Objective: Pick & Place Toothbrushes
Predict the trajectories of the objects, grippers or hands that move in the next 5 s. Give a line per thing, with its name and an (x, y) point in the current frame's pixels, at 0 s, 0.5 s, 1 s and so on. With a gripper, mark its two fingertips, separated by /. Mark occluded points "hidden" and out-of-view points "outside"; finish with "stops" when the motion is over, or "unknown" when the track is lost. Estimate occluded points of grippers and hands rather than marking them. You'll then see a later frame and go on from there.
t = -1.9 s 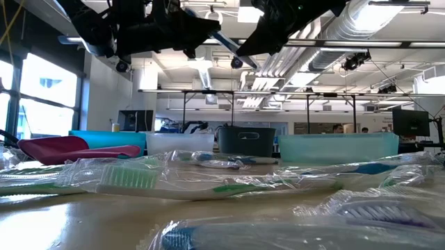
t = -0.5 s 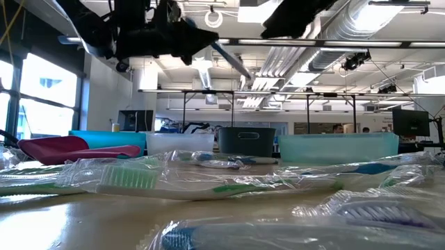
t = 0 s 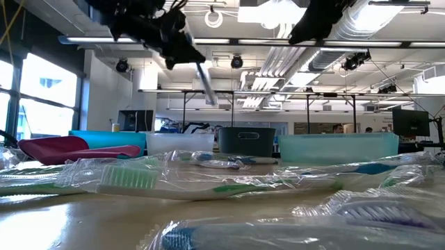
wrapped blue toothbrush: (200, 66) (167, 75) (135, 91) (116, 106) (113, 109) (109, 112) (104, 116) (102, 118) hidden hidden hidden
robot's left gripper: (204, 62)/(204, 61) (171, 65)/(172, 65) (140, 82)/(140, 82) (119, 102)/(120, 102) (118, 103)/(118, 103) (117, 110)/(117, 111) (106, 112)/(107, 112) (105, 111)/(107, 112) (103, 111)/(110, 112) (127, 108)/(133, 109) (154, 101)/(155, 101)
robot's right gripper: (292, 36)/(290, 44) (284, 74)/(283, 77) (283, 85)/(282, 88) (282, 85)/(282, 88) (279, 83)/(279, 86) stops

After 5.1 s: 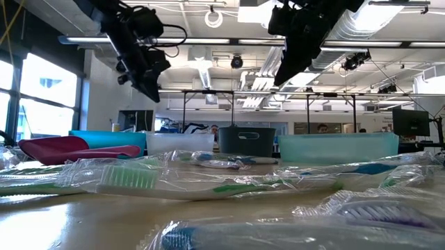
robot's left gripper: (157, 101)/(157, 101) (174, 92)/(174, 92) (176, 72)/(176, 72) (153, 56)/(153, 56) (150, 49)/(150, 49) (149, 50)/(149, 50) (149, 50)/(149, 50) (147, 56)/(147, 56) stops
robot's right gripper: (277, 81)/(276, 84) (265, 73)/(265, 77) (266, 66)/(267, 70) (255, 45)/(255, 50) (277, 34)/(276, 40) (278, 42)/(277, 47) (271, 33)/(271, 39) (238, 55)/(241, 59) (220, 92)/(225, 95) (236, 133)/(241, 133) (254, 149)/(257, 148)

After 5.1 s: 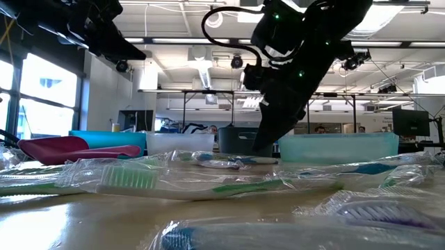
wrapped blue toothbrush: (364, 168) (364, 168) (364, 168) (364, 168) (364, 168) (364, 168) (364, 168) (362, 168) (356, 167) (352, 160) (316, 97)
robot's right gripper: (254, 150)/(257, 150) (274, 115)/(275, 118) (320, 101)/(317, 105) (363, 118)/(356, 120) (369, 142)/(357, 143) (378, 166)/(366, 165) (378, 181)/(367, 178) (376, 181)/(367, 178) (371, 180)/(368, 179) (370, 176)/(369, 176) (321, 101)/(321, 102)

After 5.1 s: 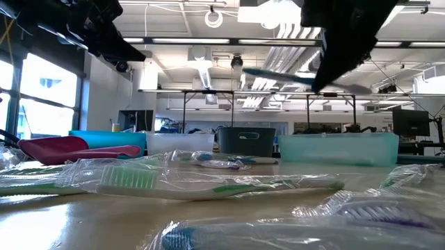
wrapped blue toothbrush: (307, 81) (305, 65) (296, 54) (281, 50) (265, 49) (250, 39) (244, 27) (241, 23) stops
robot's left gripper: (145, 59)/(145, 59) (144, 61)/(144, 61) (148, 55)/(148, 55) (157, 53)/(157, 53) (181, 52)/(181, 52) (188, 32)/(188, 27) (200, 24)/(199, 18) (216, 20)/(215, 14) (219, 15)/(218, 8) (219, 9)/(217, 1) (228, 14)/(227, 6)
robot's right gripper: (315, 89)/(315, 89) (315, 68)/(316, 68) (303, 64)/(303, 63) (291, 58)/(291, 58) (267, 56)/(268, 56) (248, 42)/(249, 42) (242, 30)/(242, 31) stops

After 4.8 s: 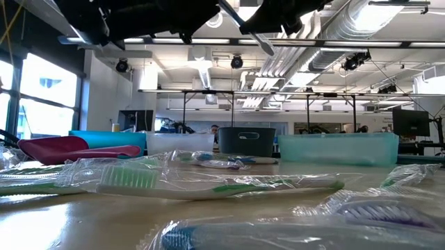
wrapped blue toothbrush: (242, 24) (242, 24) (242, 25) (243, 25) (243, 25) (243, 26) (240, 28) (221, 39) (191, 57) (158, 75) (139, 90)
robot's left gripper: (221, 9)/(219, 1) (230, 4)/outside (230, 3)/outside (229, 1)/outside (229, 1)/outside (230, 4)/(230, 3) (229, 7)/(229, 6) (211, 21)/(211, 20) (190, 35)/(190, 35) (150, 55)/(150, 54) (129, 72)/(130, 72)
robot's right gripper: (241, 31)/(242, 31) (242, 31)/(242, 32) (242, 32)/(243, 33) (242, 32)/(243, 32) (242, 32)/(243, 33) (242, 32)/(244, 35) (247, 27)/(254, 33) (275, 42)/(284, 45) stops

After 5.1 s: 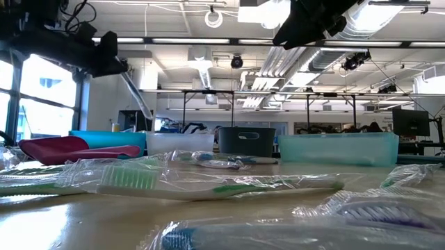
wrapped blue toothbrush: (136, 93) (120, 106) (113, 114) (107, 119) (104, 121) hidden hidden hidden hidden hidden hidden
robot's left gripper: (126, 69)/(126, 69) (109, 84)/(110, 84) (110, 96)/(111, 95) (109, 100)/(114, 99) (105, 101)/(113, 99) (108, 86)/(121, 85) (119, 80)/(131, 76) (135, 77)/(138, 75) (136, 80)/(139, 77) (141, 74)/(142, 71) (147, 59)/(147, 55)
robot's right gripper: (275, 43)/(285, 48) (275, 43)/(285, 48) (275, 43)/(285, 48) (275, 43)/(285, 48) (275, 43)/(285, 48) (273, 41)/(284, 47) (273, 41)/(284, 47) (273, 41)/(284, 47) (273, 41)/(284, 47) (272, 39)/(278, 44) (285, 20)/(285, 25)

